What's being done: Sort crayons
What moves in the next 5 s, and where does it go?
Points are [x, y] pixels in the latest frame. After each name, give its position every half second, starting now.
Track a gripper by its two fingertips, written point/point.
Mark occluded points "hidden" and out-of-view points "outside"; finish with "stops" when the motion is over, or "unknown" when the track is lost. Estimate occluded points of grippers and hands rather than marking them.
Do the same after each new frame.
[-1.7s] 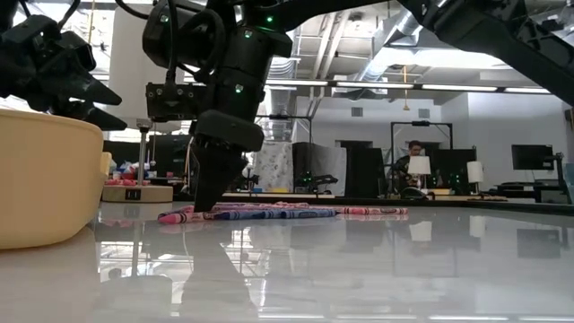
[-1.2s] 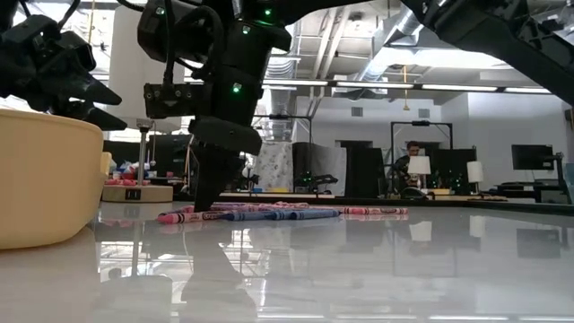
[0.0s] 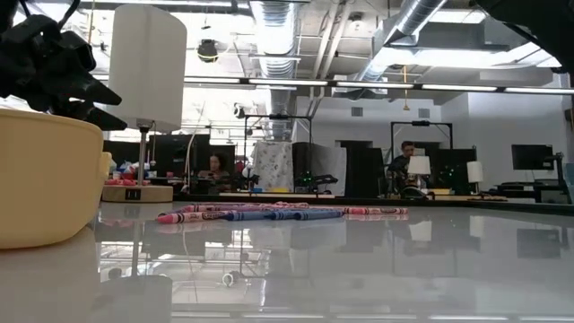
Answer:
robot's right gripper: outside outside outside outside outside outside outside outside outside [180, 109]/[178, 110] [209, 204]/[205, 201]

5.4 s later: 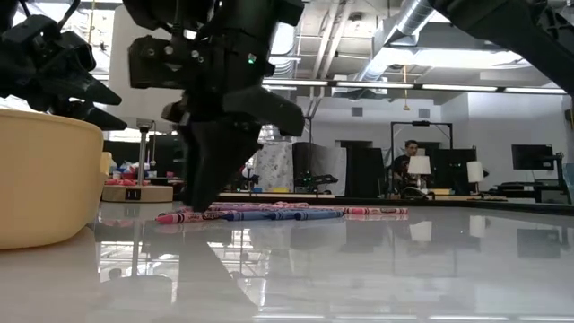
pink crayon: [194, 217] [196, 217] [203, 217] [169, 181] [136, 145] [74, 91] [4, 38] [13, 92] hidden hidden hidden
blue crayon: [251, 215] [251, 215] [261, 216] [264, 216] stops
robot's right gripper: [198, 211]/[189, 205] [204, 230]/[192, 221] [201, 226]/[199, 225] [191, 217]/[191, 217] [165, 172]/[165, 172] [22, 49]/[23, 49] outside [3, 93]/[5, 94] [4, 132]/[6, 133] outside/[18, 148] [51, 53]/[67, 61]

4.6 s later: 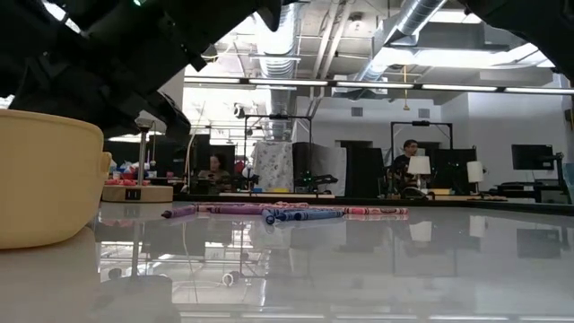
pink crayon: [376, 211] [376, 211] [376, 211] [376, 211] [376, 211] [376, 211] [376, 211] [376, 211] [382, 212] [377, 198] [316, 124]
robot's right gripper: outside/[18, 147] [108, 69]/[118, 72] [302, 138]/[300, 135] [329, 130]/[324, 130] [375, 117]/[371, 119] [382, 158]/[381, 159] [381, 199]/[375, 193] [401, 229]/[392, 221] [405, 227]/[404, 226] [393, 214]/[393, 214] [319, 130]/[319, 130]

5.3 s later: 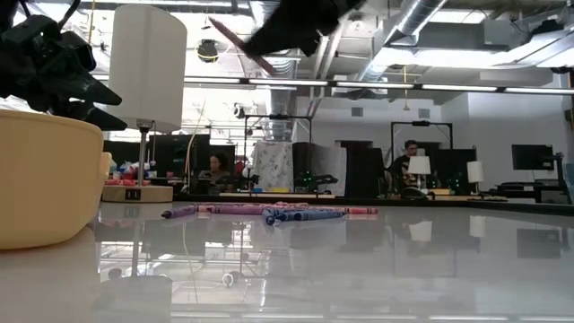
pink crayon: [242, 45] [147, 35] [81, 53] [42, 79] [60, 106] [65, 117] [68, 126] hidden hidden hidden hidden
robot's right gripper: [244, 50]/[244, 51] [135, 12]/[135, 12] [30, 39]/[31, 40] [34, 74]/[35, 75] [53, 101]/[54, 103] [67, 126]/[68, 127] [56, 118]/[71, 131] [87, 76]/[99, 89] [268, 187]/[273, 188] [327, 200]/[322, 197] [330, 205]/[324, 201]

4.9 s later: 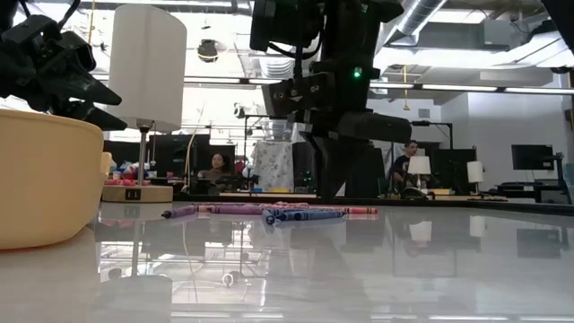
blue crayon: [268, 216] [268, 216] [268, 216] [268, 216] [268, 216] [267, 216] [263, 216] [257, 216] stops
blue crayon: [318, 214] [319, 214] [319, 214] [319, 214] [319, 214] [319, 214] [319, 214] [334, 203] [400, 147] [472, 89] hidden
robot's right gripper: [329, 200]/[324, 196] [351, 231]/[345, 226] [349, 212]/[342, 208] [345, 212]/[337, 207] [325, 212]/[310, 204] [326, 216]/[311, 210] [341, 236]/[330, 231] [338, 230]/[337, 230] [375, 152]/[374, 153] outside outside

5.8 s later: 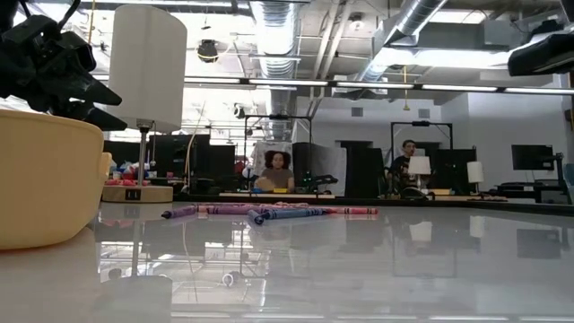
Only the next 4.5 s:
robot's right gripper: outside outside [403, 79]/[398, 82] [342, 117]/[341, 118] [334, 157]/[333, 157] [341, 197]/[339, 196] [345, 211]/[339, 206] [342, 209]/[339, 207] [342, 208]/[338, 207] [351, 225]/[348, 223]

